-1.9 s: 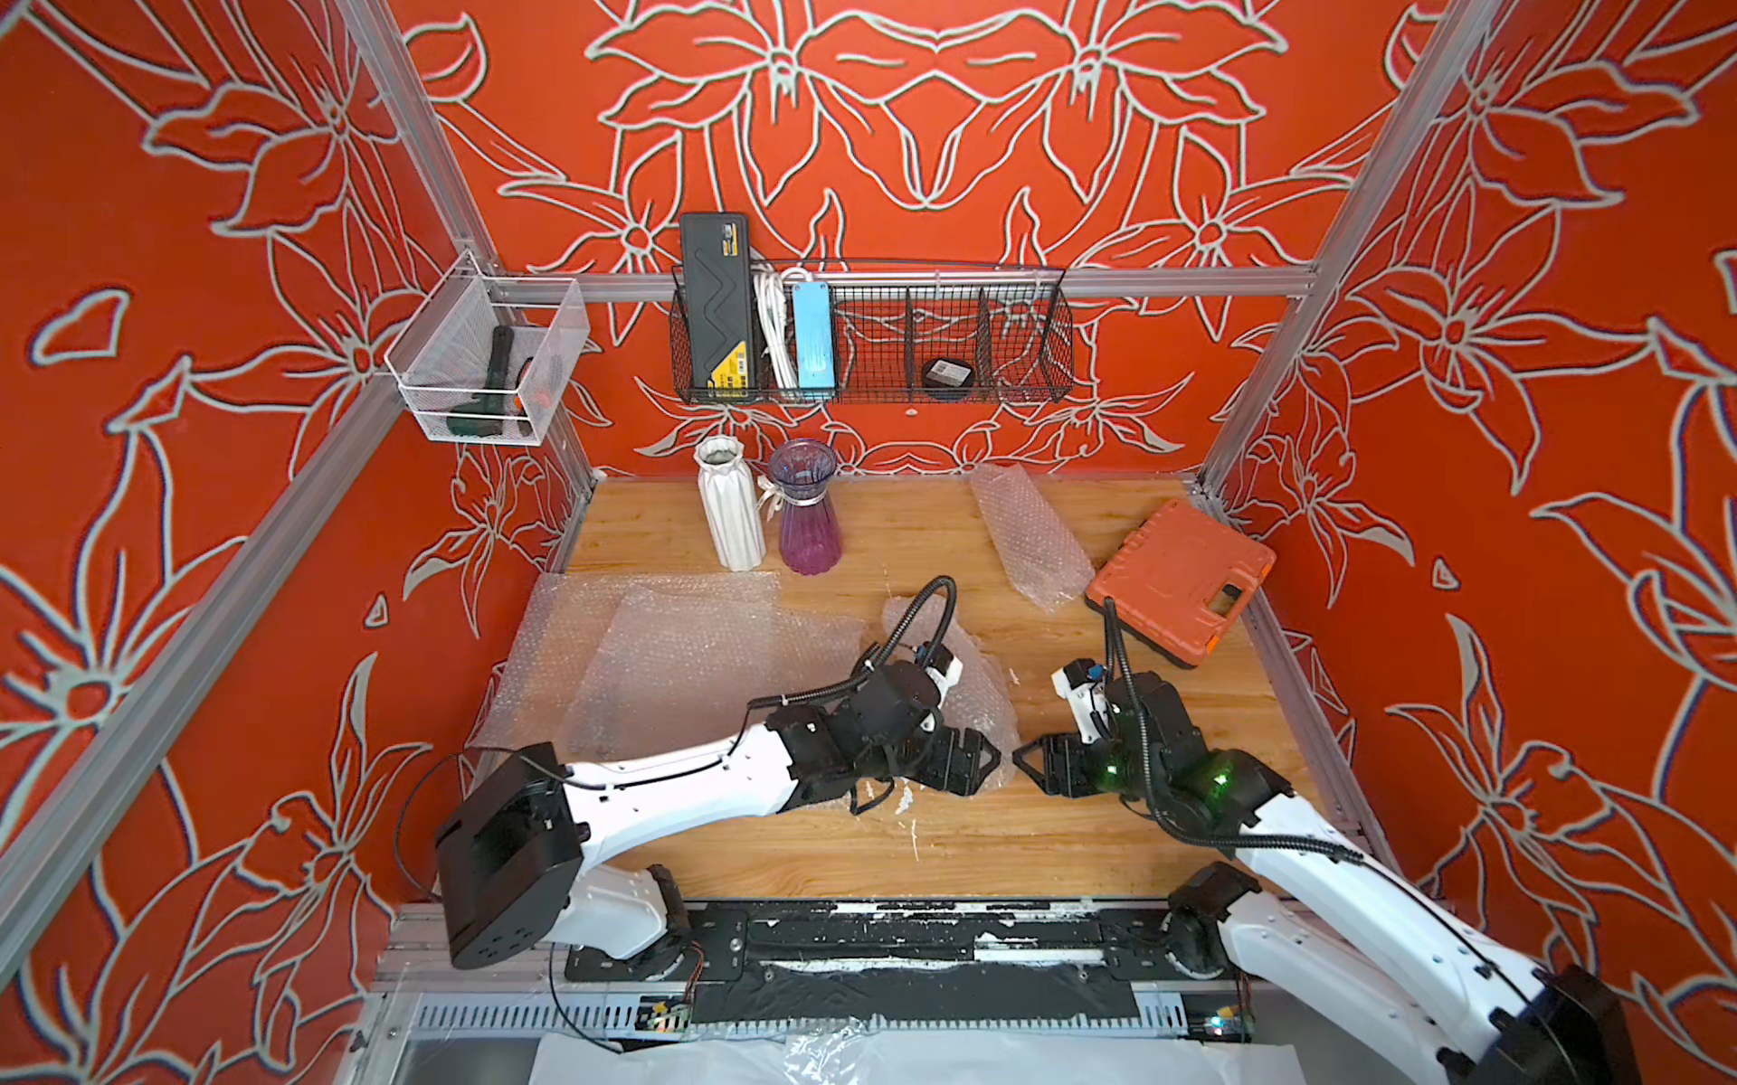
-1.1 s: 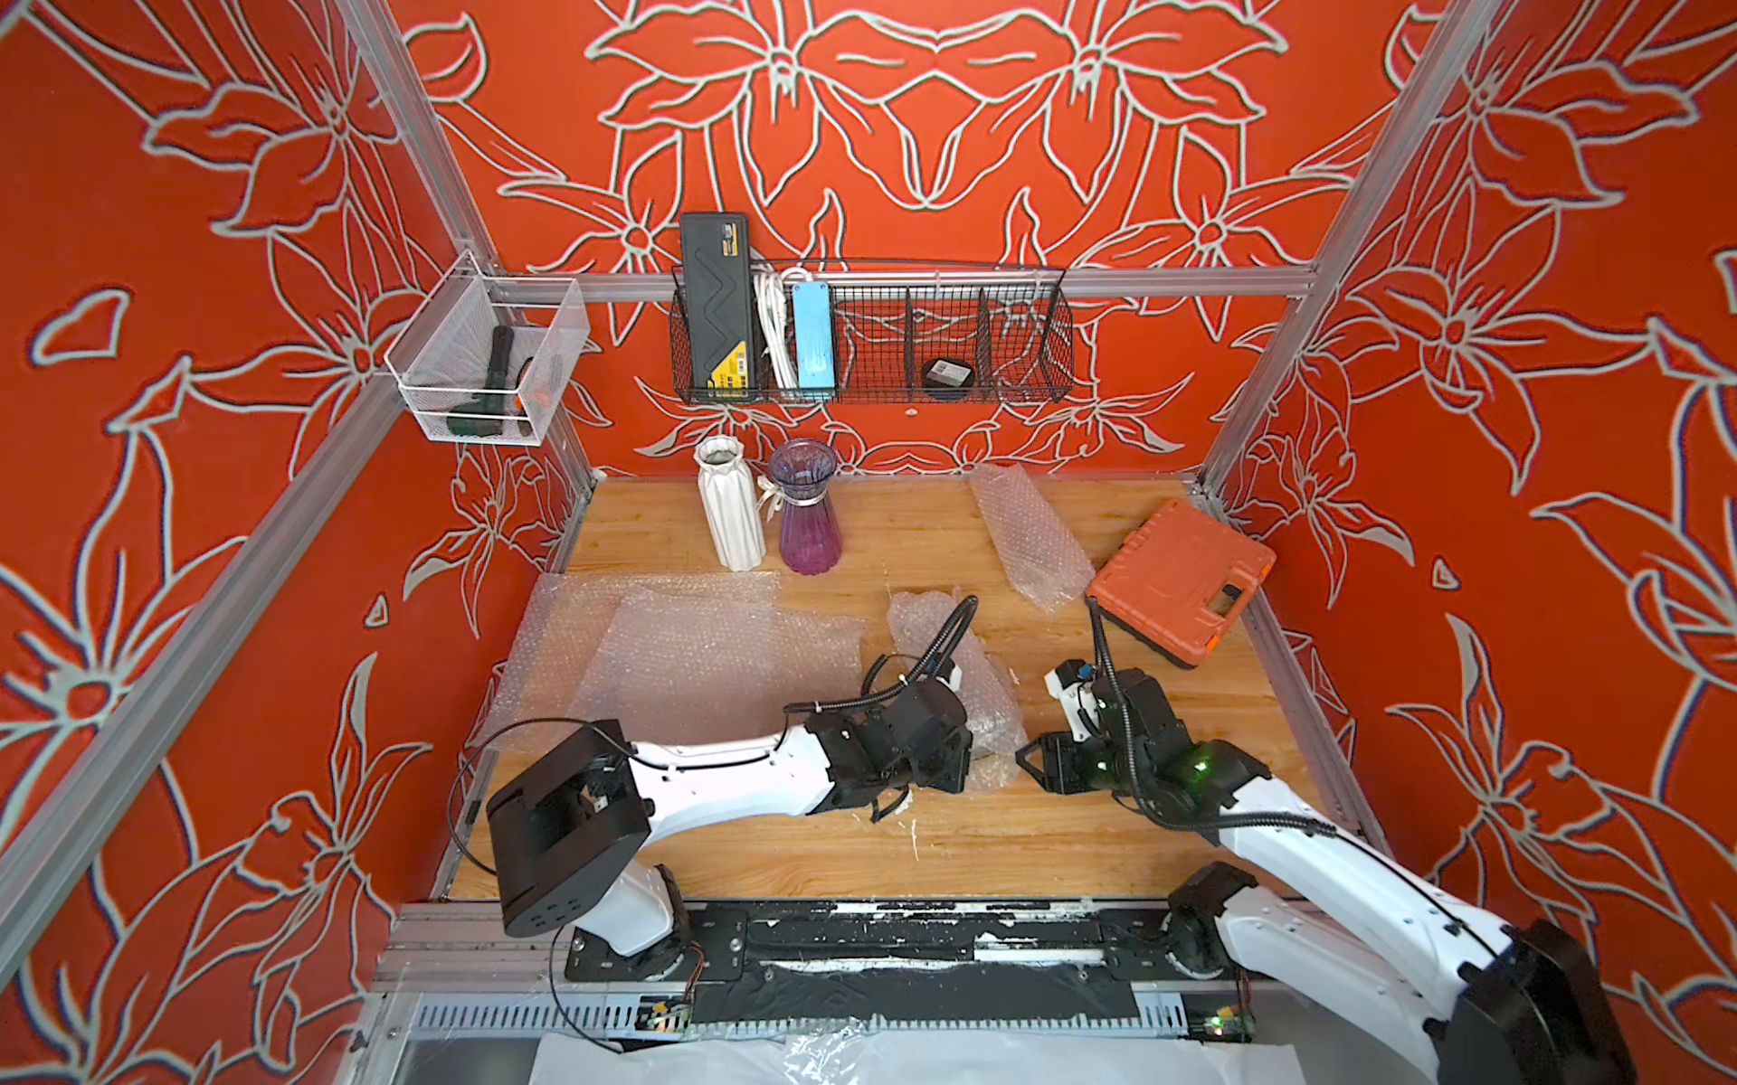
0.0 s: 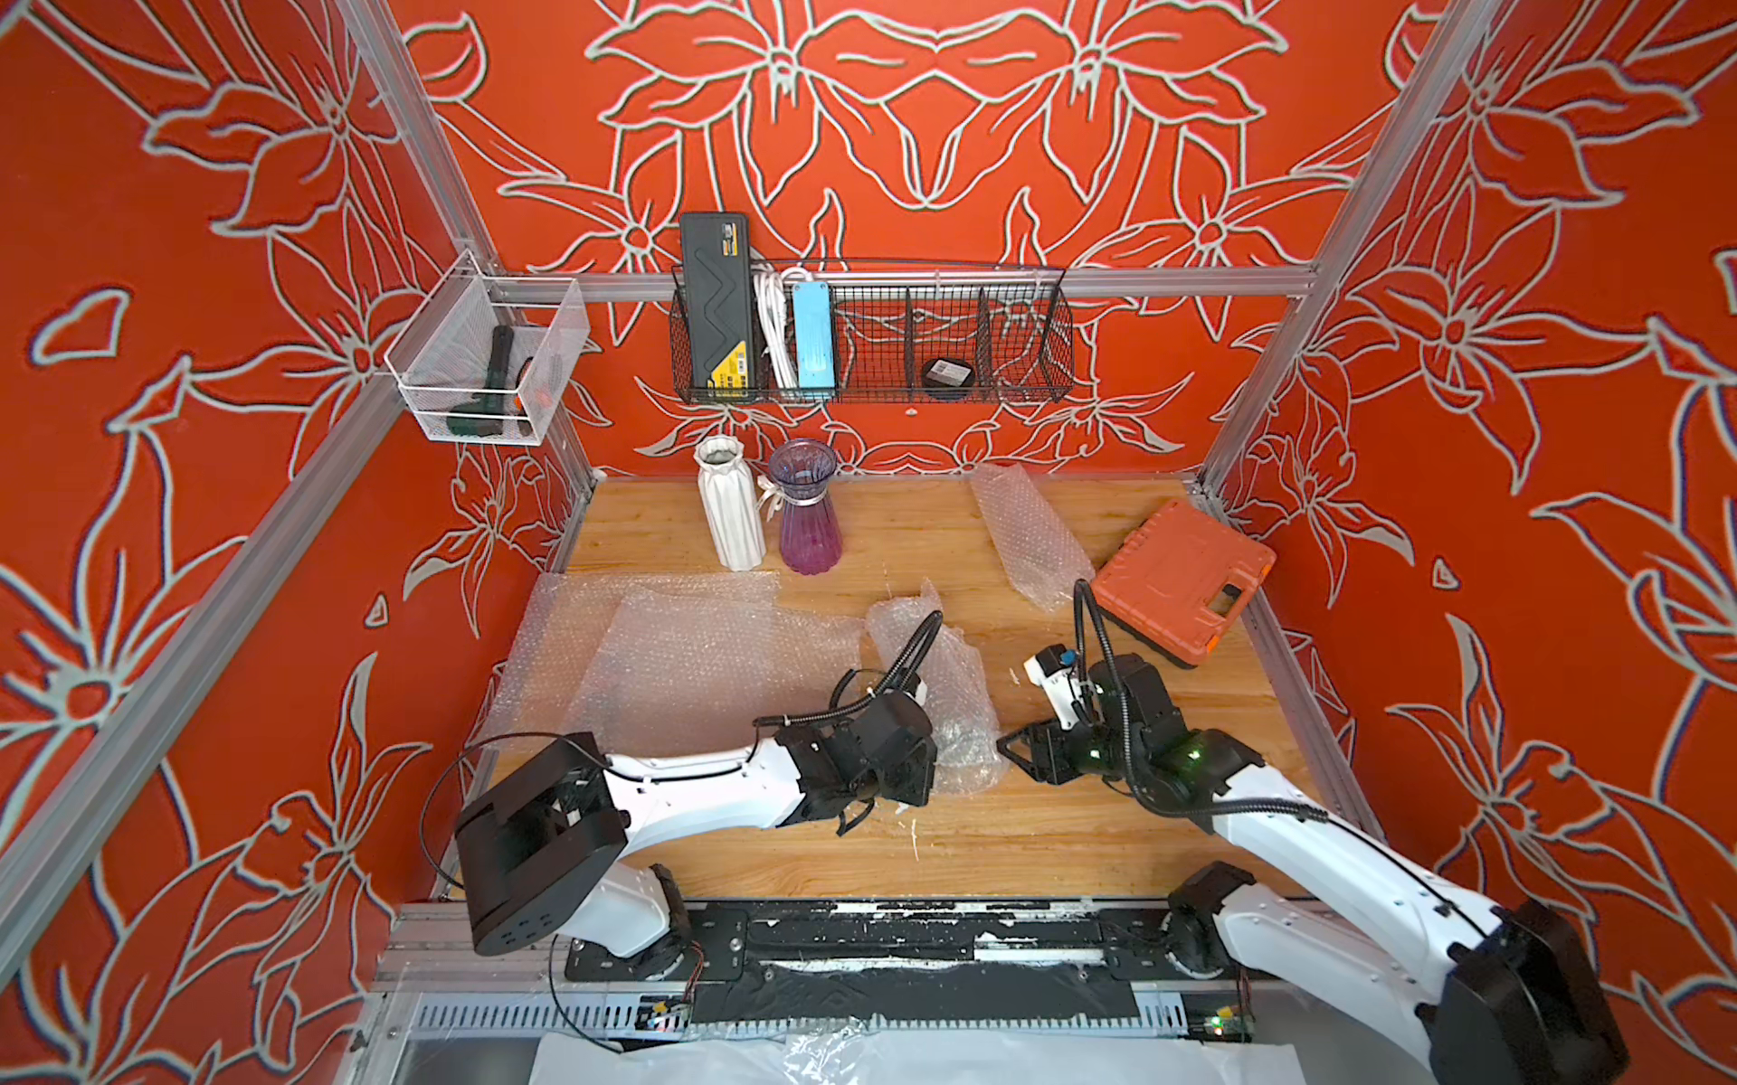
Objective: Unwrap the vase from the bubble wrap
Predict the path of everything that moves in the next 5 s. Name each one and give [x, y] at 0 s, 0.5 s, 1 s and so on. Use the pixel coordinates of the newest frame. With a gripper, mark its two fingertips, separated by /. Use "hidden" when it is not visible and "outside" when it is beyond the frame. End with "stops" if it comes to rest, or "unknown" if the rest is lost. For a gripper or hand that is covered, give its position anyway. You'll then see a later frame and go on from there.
bubble wrap sheet: [939, 689] [942, 689] [944, 689] [948, 695] [968, 715] stops
left gripper: [936, 757]/[931, 773] [939, 751]/[934, 768] [934, 749]/[928, 765] [921, 731]/[915, 750] [938, 664]/[932, 690] [947, 679]/[939, 701] [914, 699]/[904, 723] [930, 677]/[916, 699] [937, 665]/[930, 682] [925, 667]/[921, 681] [911, 670]/[907, 687]
right gripper: [996, 743]/[1031, 776] [993, 735]/[1031, 770] [1010, 727]/[1034, 754] [1035, 741]/[1051, 763] [1054, 766]/[1078, 798] [1030, 750]/[1062, 793] [975, 683]/[1003, 714] [959, 671]/[984, 693] [969, 662]/[989, 684] [992, 667]/[1006, 689] [1040, 676]/[1050, 700]

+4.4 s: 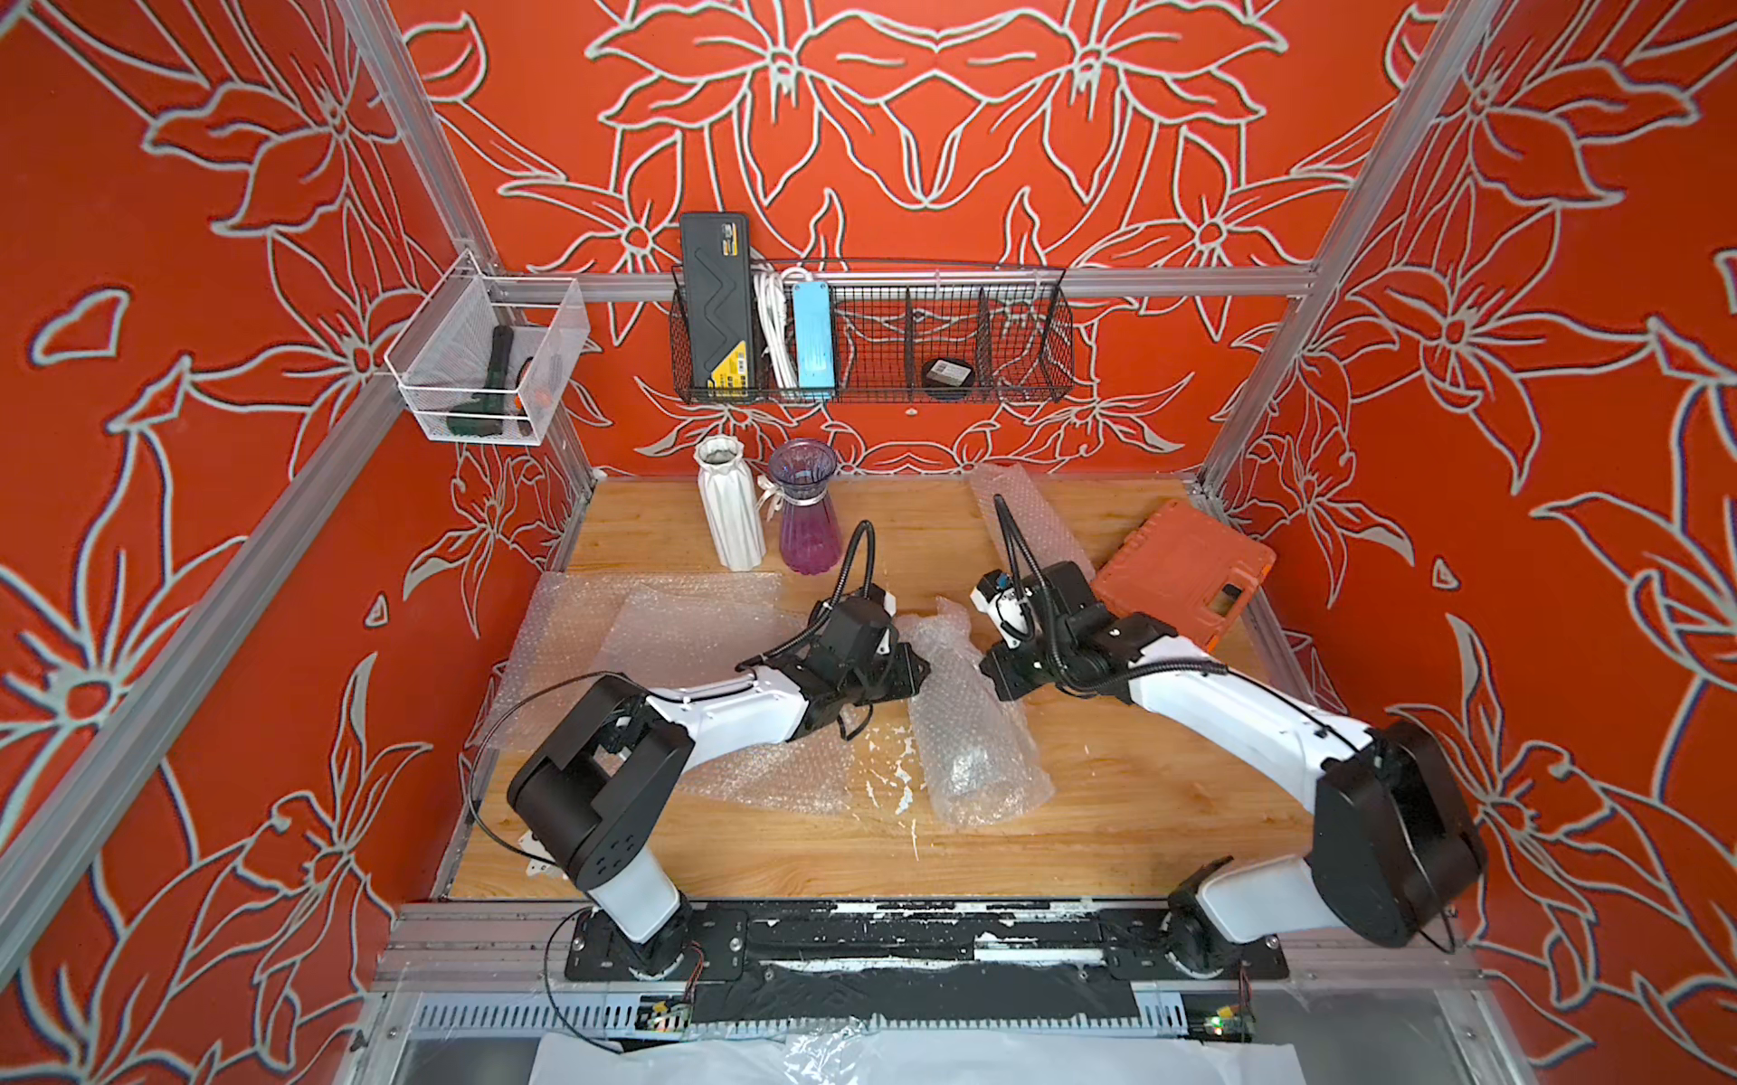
bubble wrap sheet: [972, 719] [972, 722] [980, 730] [982, 732] [972, 732] [964, 730] [964, 732] [961, 732] [959, 730] [949, 725] [937, 718]
left gripper: [931, 665]/[925, 678] [904, 678]/[901, 692] [938, 640]/[929, 670] [1002, 741]/[985, 773] [920, 746]/[912, 770] [868, 686]/[860, 713] [965, 673]/[955, 701] [991, 660]/[982, 689] [993, 652]/[971, 674] [992, 654]/[962, 669] [989, 662]/[957, 665]
right gripper: [980, 665]/[996, 686] [1039, 678]/[1048, 700] [1044, 670]/[1058, 702] [1031, 678]/[1056, 713] [1034, 684]/[1061, 722] [1034, 686]/[1061, 724] [1032, 691]/[1061, 731] [1035, 696]/[1067, 740] stops

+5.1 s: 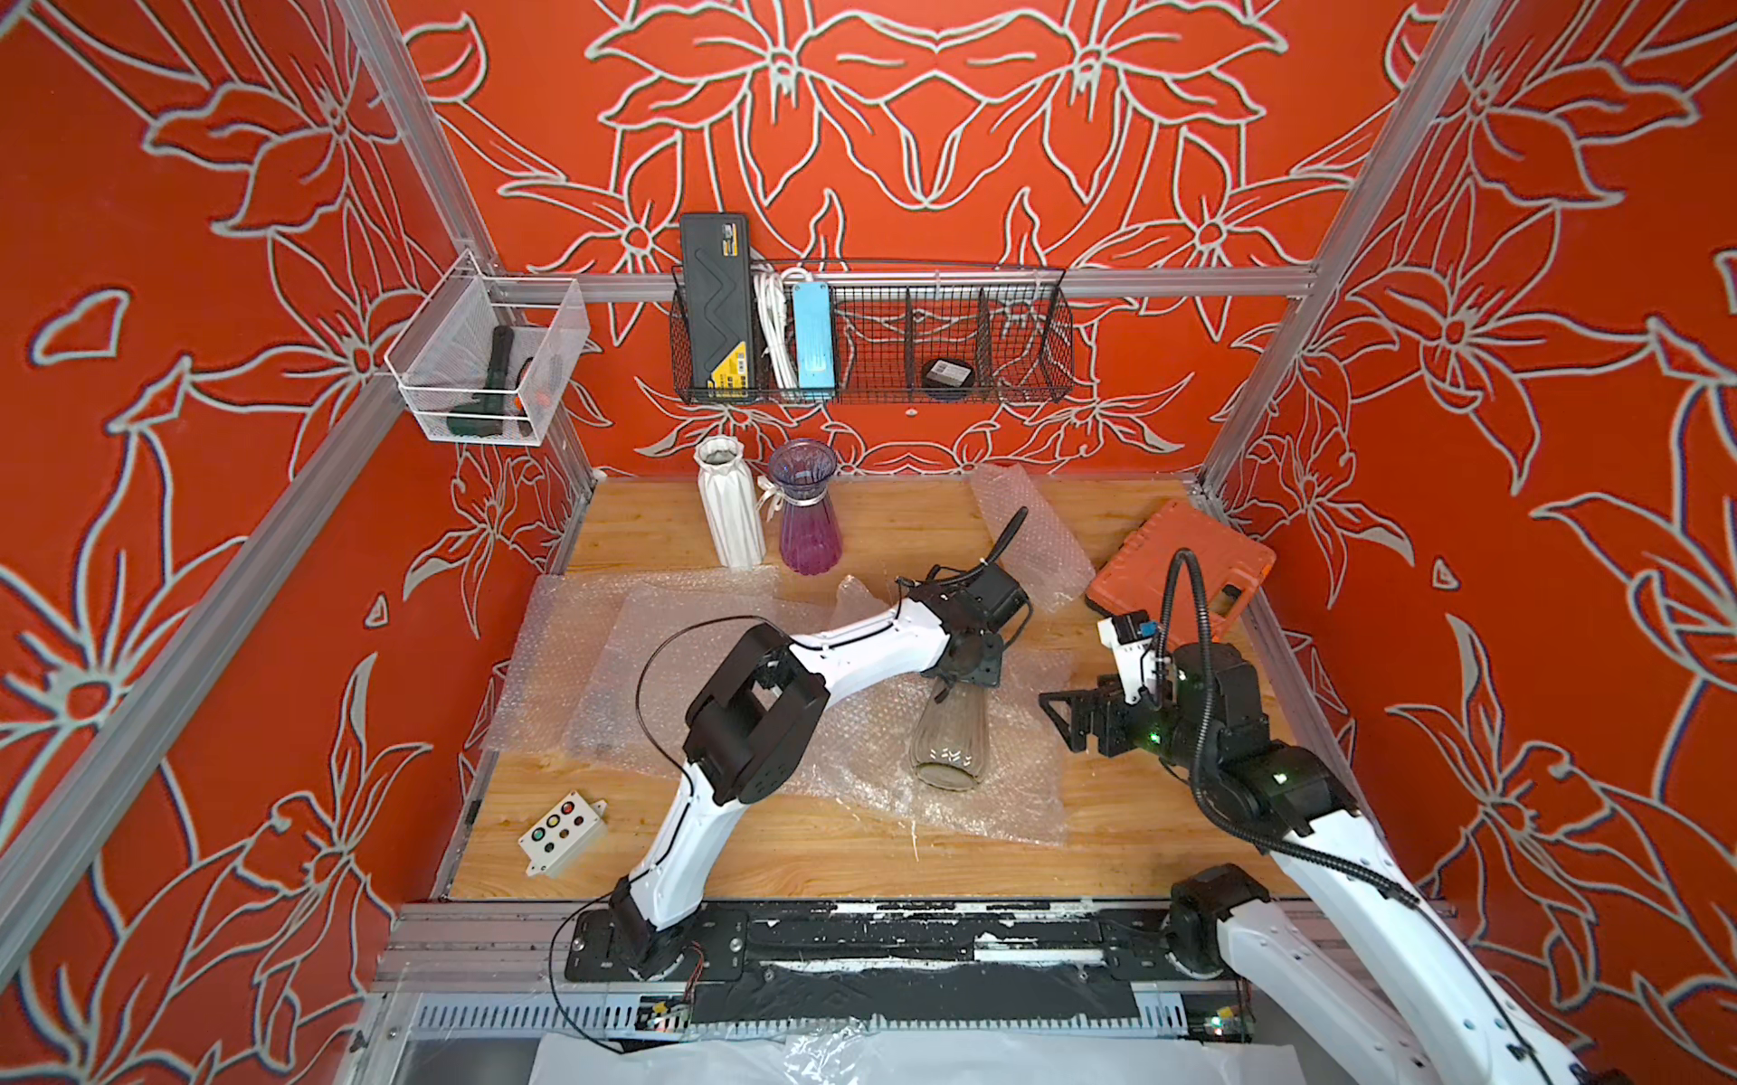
smoky ribbed glass vase: [955, 711] [966, 722] [950, 722] [944, 713] [926, 582] [923, 517] stops
left gripper: [988, 665]/[955, 665] [1002, 673]/[966, 670] [985, 678]/[944, 675] [980, 675]/[944, 705] [953, 565]/[920, 581] [947, 514]/[910, 526] [944, 518]/[906, 526] [940, 518]/[902, 526] [946, 514]/[899, 522] [956, 502]/[911, 510] [876, 523]/[865, 555]
right gripper: [1037, 697]/[1072, 749] [1037, 694]/[1072, 746] [1039, 694]/[1072, 746] [1037, 694]/[1069, 743] [1039, 690]/[1069, 739] [1035, 682]/[1063, 727] [1028, 677]/[1055, 718] [1024, 671]/[1053, 711] [1025, 668]/[1053, 711] [1032, 663]/[1062, 711] [1047, 673]/[1077, 726]

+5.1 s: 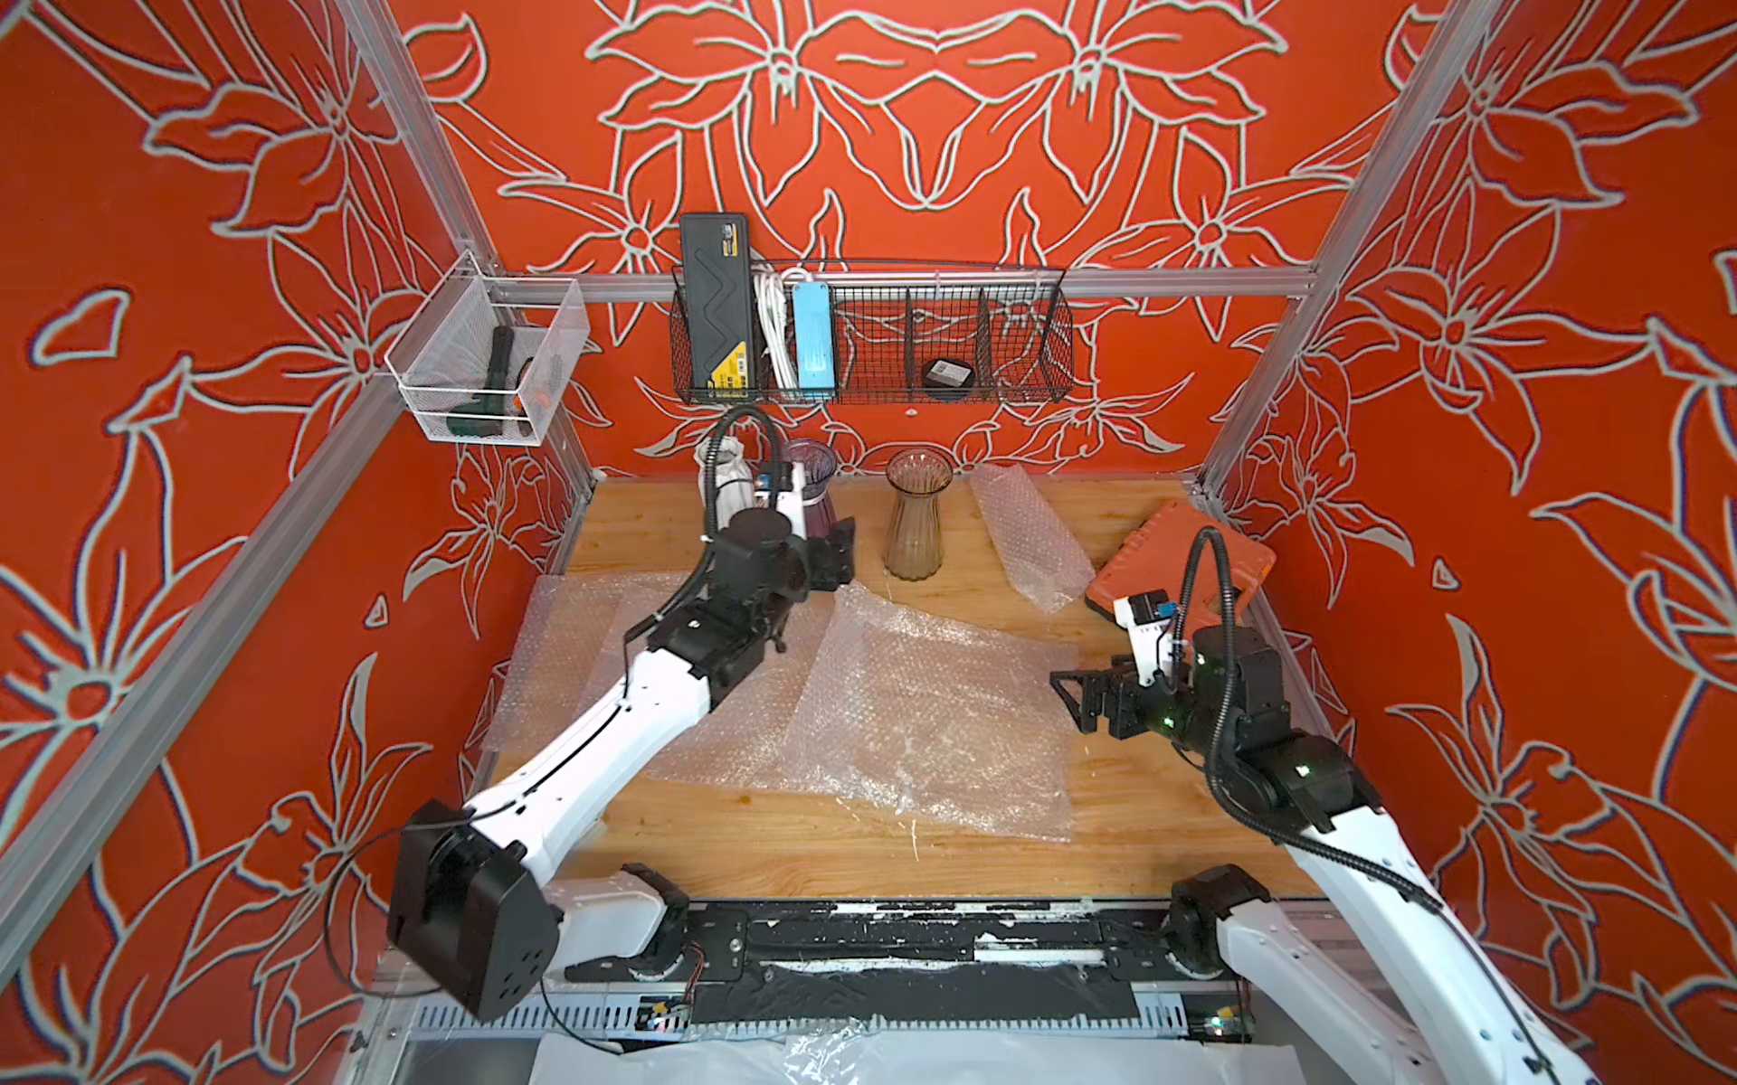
bubble wrap sheet: [928, 713] [928, 713] [928, 713] [872, 692] [803, 665] [733, 637] [707, 649] [683, 662] stops
left gripper: [855, 529]/[852, 567] [830, 618]/[830, 646] [833, 646]/[830, 664] [793, 630]/[789, 646] [742, 604]/[738, 620] [692, 578]/[687, 594] [742, 583]/[739, 607] [795, 588]/[795, 621] [936, 656]/[912, 700] [915, 697]/[890, 741] [909, 694]/[885, 741]
right gripper: [1050, 675]/[1080, 730] [1056, 681]/[1091, 741] [1058, 683]/[1093, 745] [1057, 685]/[1092, 747] [1055, 687]/[1090, 748] [1053, 689]/[1088, 749] [1051, 688]/[1086, 746] [1048, 687]/[1083, 744] [1031, 635]/[1056, 673] [1018, 567]/[1037, 591] [1012, 564]/[1031, 586]

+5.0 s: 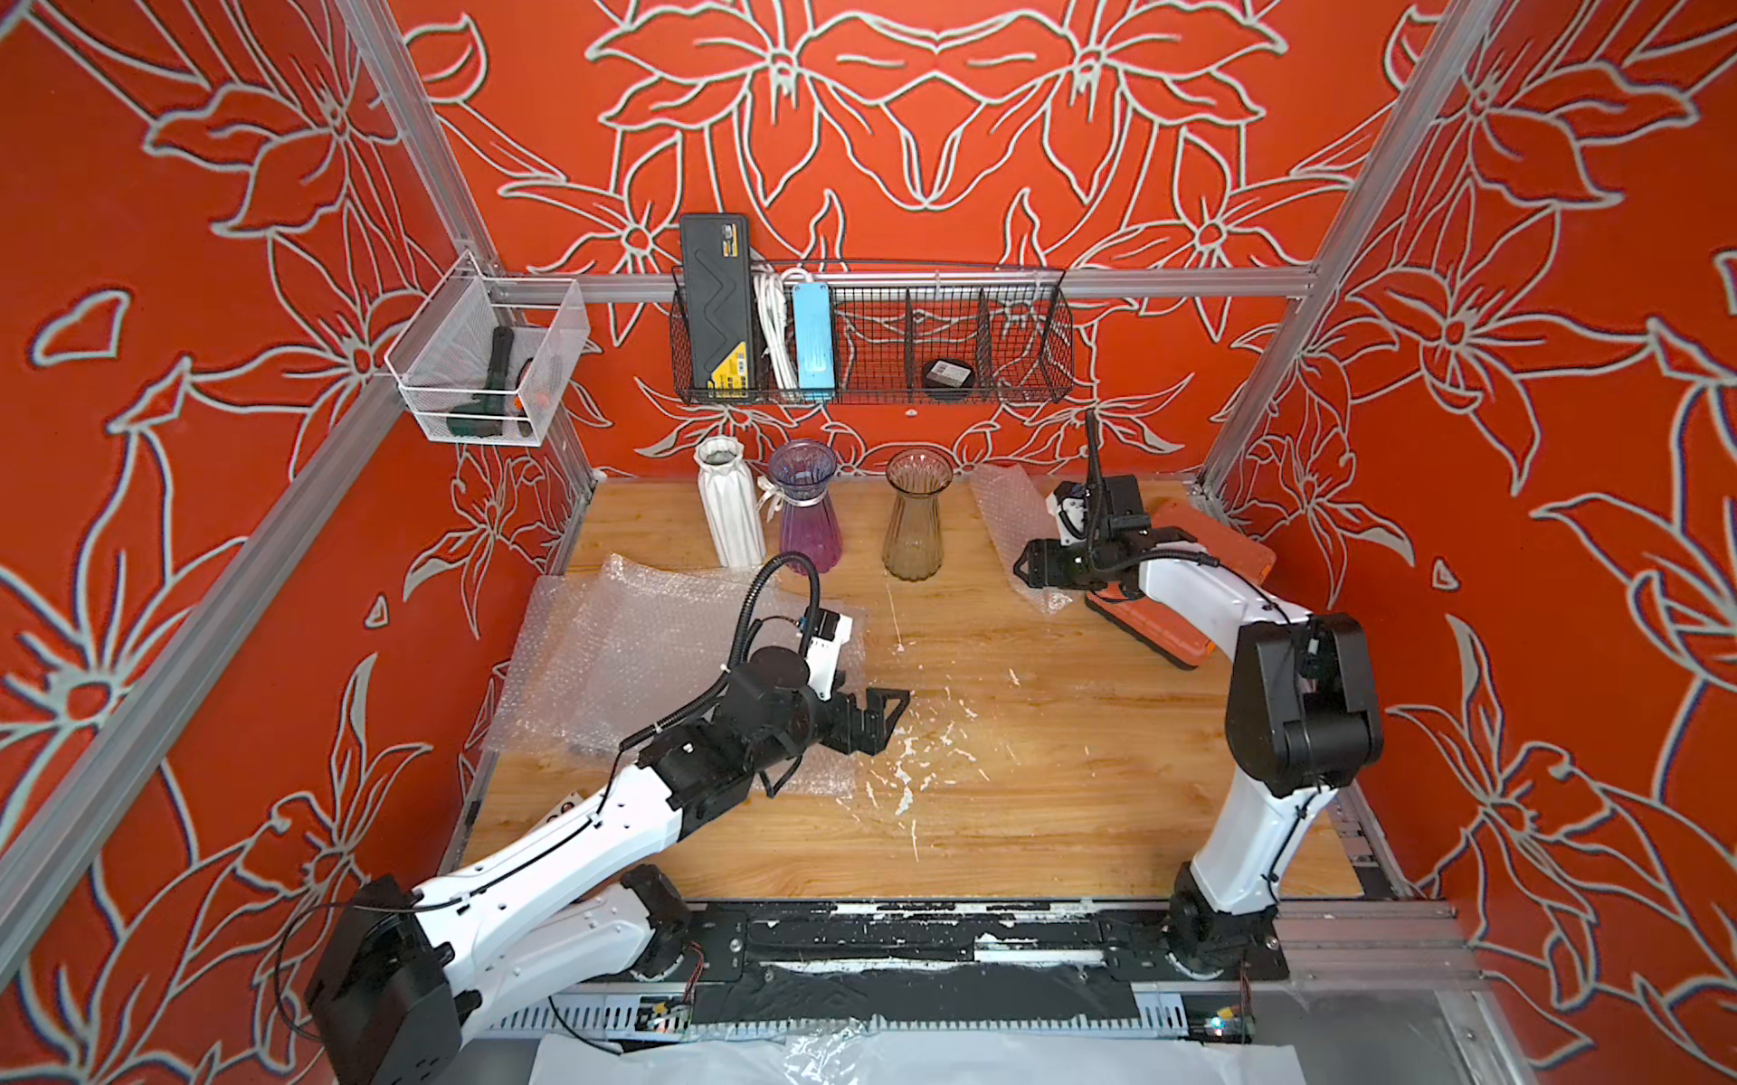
bubble-wrapped bundle: [1029, 534] [1029, 534] [1029, 534] [1036, 572] [1036, 640] [1031, 673] [1031, 678] [1031, 678] [1018, 678] [978, 682] [969, 682]
left gripper: [909, 694]/[885, 741] [906, 698]/[882, 744] [903, 701]/[878, 747] [903, 701]/[878, 747] [908, 695]/[885, 740] [932, 693]/[910, 734] [969, 694]/[947, 732] [1026, 684]/[1004, 719] [954, 668]/[935, 706] [932, 671]/[911, 709] [952, 673]/[933, 709]
right gripper: [1012, 564]/[1031, 586] [1024, 566]/[1038, 586] [1037, 569]/[1045, 586] [1054, 610]/[1061, 629] [1048, 680]/[1059, 705] [1032, 709]/[1049, 743] [1029, 705]/[1053, 754] [1039, 656]/[1064, 689] [1008, 677]/[1036, 707] [971, 694]/[1001, 726] [985, 710]/[1014, 744]

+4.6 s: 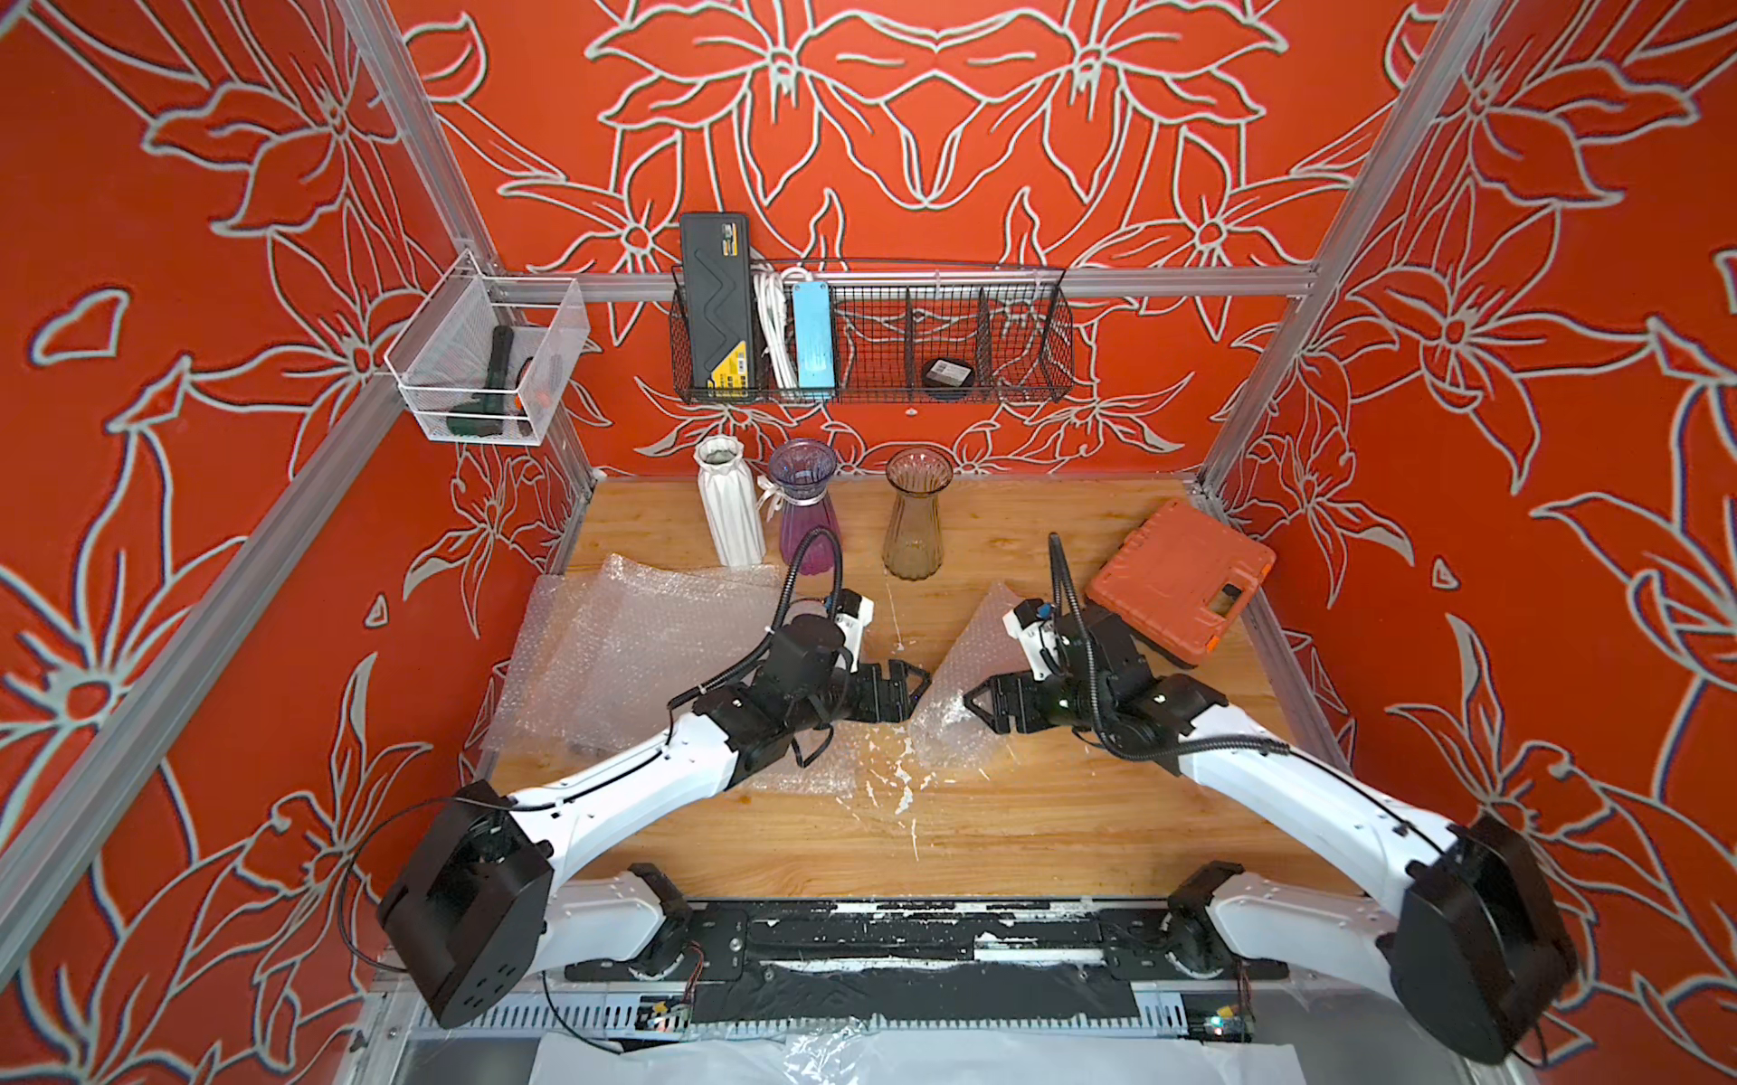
left gripper: [931, 673]/[909, 711] [958, 673]/[938, 708] [984, 673]/[968, 706] [973, 674]/[954, 708] [959, 680]/[937, 716] [956, 691]/[934, 726] [963, 708]/[941, 739] [955, 755]/[931, 782] [960, 770]/[935, 794] [948, 763]/[929, 785] [931, 754]/[918, 773]
right gripper: [964, 697]/[993, 730] [990, 714]/[1019, 747] [1017, 730]/[1044, 765] [1014, 736]/[1043, 768] [1006, 737]/[1036, 767] [998, 738]/[1031, 770] [992, 747]/[1030, 780] [991, 753]/[1026, 786] [991, 747]/[1026, 780] [999, 742]/[1030, 774] [1011, 740]/[1036, 771]

